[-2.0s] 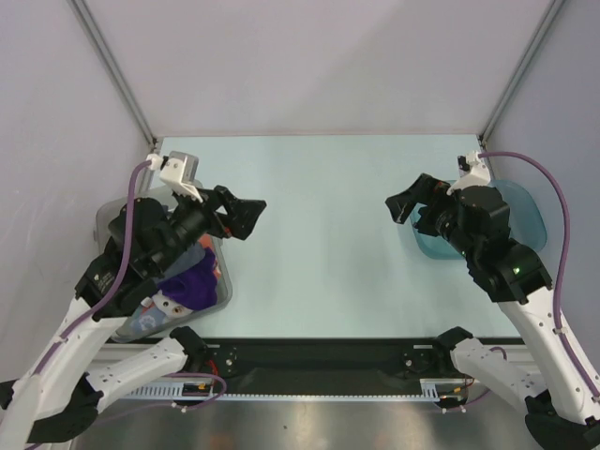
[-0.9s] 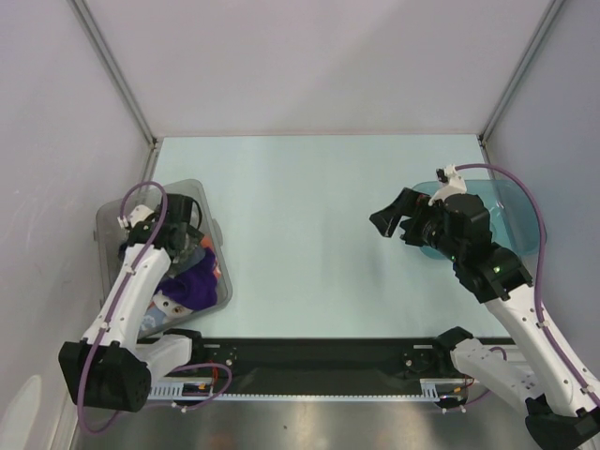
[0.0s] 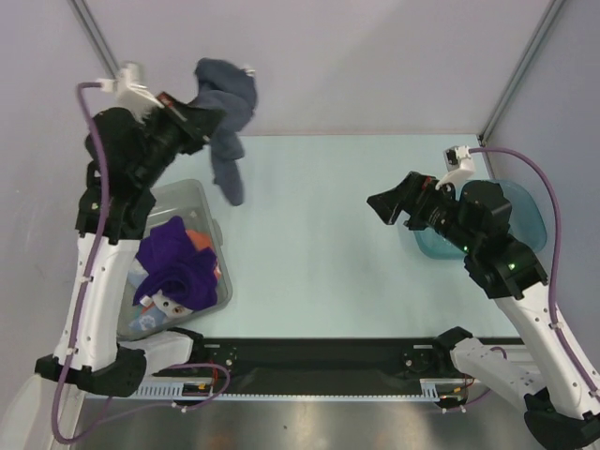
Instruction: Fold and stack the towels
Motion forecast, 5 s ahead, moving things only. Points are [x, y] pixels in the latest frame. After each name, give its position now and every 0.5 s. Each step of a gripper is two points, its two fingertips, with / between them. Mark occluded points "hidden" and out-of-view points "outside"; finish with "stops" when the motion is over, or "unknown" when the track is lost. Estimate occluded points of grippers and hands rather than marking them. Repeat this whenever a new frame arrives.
dark grey-blue towel: [225, 117] [330, 250] [331, 251] [331, 251] [331, 251] [331, 251] [330, 251] [330, 250] stops
robot's left gripper: [225, 112]/[225, 112] [278, 284]/[296, 281] [296, 185]/[312, 181] [318, 194]/[330, 192] [328, 193]/[335, 192] [331, 194]/[331, 194] [326, 198]/[326, 198] [310, 195]/[310, 195] [285, 202]/[285, 202] [277, 210]/[277, 210] [277, 210]/[277, 210]
robot's right gripper: [369, 198]/[396, 200] [364, 220]/[391, 224] [355, 179]/[362, 180] [347, 181]/[351, 182] [345, 180]/[349, 181] [340, 182]/[346, 183] [338, 180]/[345, 180] [339, 179]/[342, 179] [333, 182]/[336, 182] [322, 186]/[330, 186] [312, 197]/[322, 197]

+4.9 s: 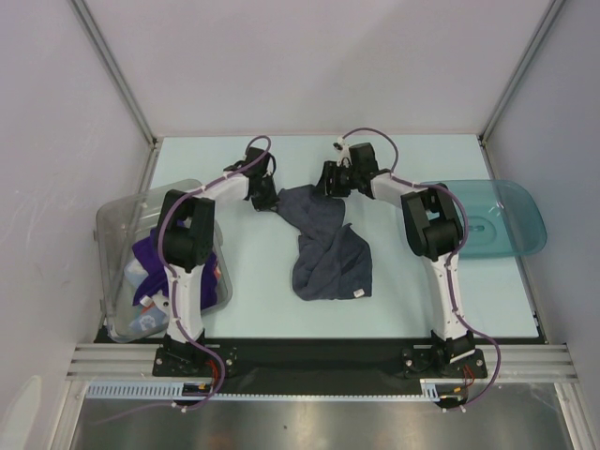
dark grey-blue towel: [326, 247] [326, 247] [327, 211] [340, 173] [349, 229] [343, 217] [342, 227] [332, 224] [325, 222] [324, 230] [323, 238]
robot's left gripper: [277, 210]/[277, 210] [277, 210]/[277, 210] [276, 170]/[276, 170] [261, 159]/[261, 159] [253, 159]/[253, 159] [240, 148]/[240, 148] [220, 157]/[220, 157] [246, 108]/[246, 108] [262, 117]/[262, 117] [275, 121]/[275, 121] [279, 132]/[279, 132]
robot's right gripper: [313, 195]/[322, 195] [317, 199]/[319, 199] [349, 154]/[349, 154] [412, 156]/[412, 156] [425, 172]/[425, 172] [442, 173]/[442, 173] [464, 183]/[464, 183] [412, 118]/[412, 118] [355, 133]/[355, 132] [360, 122]/[362, 122] [350, 129]/[357, 129]

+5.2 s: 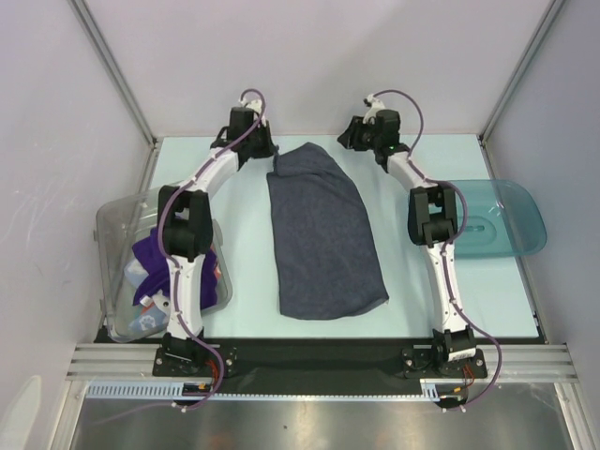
robot's left gripper: [276, 151]/[276, 151] [271, 179]/[271, 179] [271, 184]/[271, 184] [271, 183]/[271, 183] [271, 182]/[271, 182] [271, 182]/[271, 182] [271, 178]/[271, 178] [271, 177]/[271, 177] [272, 175]/[272, 175] [273, 173]/[273, 173] [277, 168]/[277, 168]
robot's right gripper: [338, 140]/[346, 140] [329, 164]/[329, 164] [341, 190]/[344, 190] [351, 155]/[359, 157] [331, 167]/[342, 171] [328, 167]/[336, 172] [329, 162]/[334, 166] [339, 164]/[346, 167] [340, 158]/[347, 160] [340, 166]/[348, 166] [345, 167]/[345, 167]

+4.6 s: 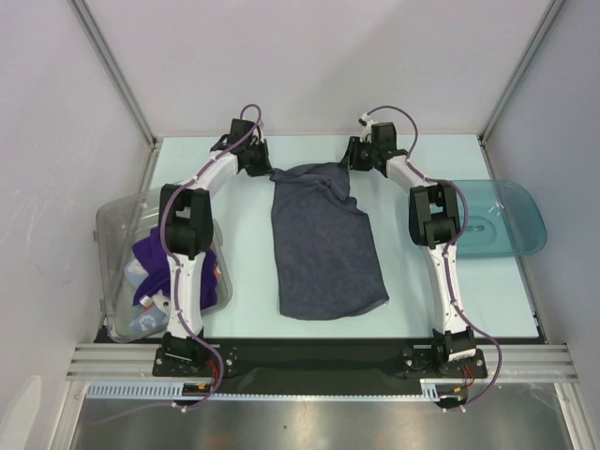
dark grey-blue towel: [325, 245] [326, 230] [326, 216] [326, 202] [324, 198] [323, 214] [327, 244] [329, 248] [328, 250] [327, 254] [326, 257]
robot's left gripper: [273, 173]/[273, 173] [278, 163]/[278, 163] [276, 114]/[276, 114] [272, 98]/[272, 98] [273, 86]/[273, 86] [277, 114]/[277, 114] [288, 191]/[288, 191] [290, 243]/[290, 243] [283, 270]/[283, 270] [284, 272]/[284, 272] [279, 287]/[279, 287]
robot's right gripper: [340, 166]/[348, 167] [345, 165]/[345, 165] [364, 103]/[364, 103] [367, 89]/[367, 89] [366, 92]/[366, 92] [370, 114]/[370, 114] [370, 182]/[370, 182] [375, 232]/[375, 232] [379, 260]/[379, 260] [378, 267]/[378, 267] [383, 275]/[383, 275]

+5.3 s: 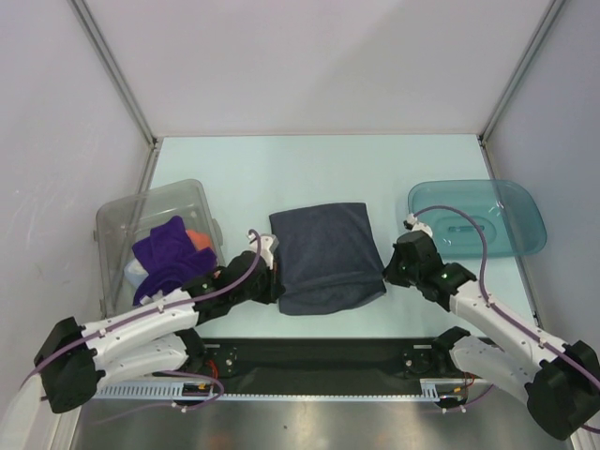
robot's left gripper: [284, 289]/[284, 289] [281, 308]/[281, 308] [278, 301]/[296, 306] [280, 303]/[299, 307] [272, 305]/[291, 308] [286, 311]/[286, 311] [267, 275]/[292, 278] [260, 203]/[281, 207] [264, 215]/[281, 220] [261, 216]/[277, 222] [267, 217]/[278, 222]
robot's right gripper: [385, 272]/[385, 272] [385, 287]/[387, 288] [381, 287]/[387, 289] [372, 289]/[378, 290] [378, 303]/[384, 304] [376, 302]/[382, 304] [355, 256]/[370, 256] [352, 202]/[367, 198] [358, 214]/[367, 209] [364, 214]/[368, 212] [361, 207]/[367, 202]

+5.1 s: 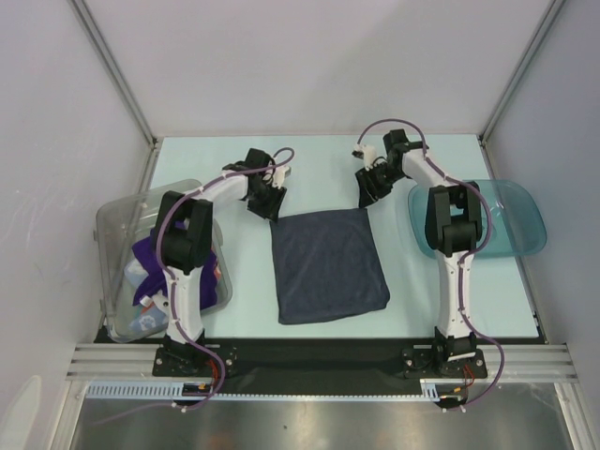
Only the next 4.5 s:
dark grey-blue towel: [327, 267] [327, 267] [327, 267] [326, 254] [321, 181] [329, 186] [323, 246] [319, 258] [320, 239] [321, 234]
robot's left gripper: [267, 218]/[276, 222] [271, 219]/[271, 219] [273, 219]/[273, 219] [269, 204]/[269, 204] [258, 142]/[258, 142] [254, 153]/[254, 153] [263, 207]/[263, 207] [271, 187]/[271, 187] [258, 170]/[273, 175] [266, 234]/[281, 238]
robot's right gripper: [361, 207]/[367, 203] [363, 209]/[364, 208] [364, 208]/[364, 208] [369, 193]/[369, 193] [381, 128]/[381, 128] [400, 147]/[400, 147] [377, 206]/[377, 206] [361, 181]/[361, 181] [366, 171]/[372, 170] [360, 239]/[361, 239]

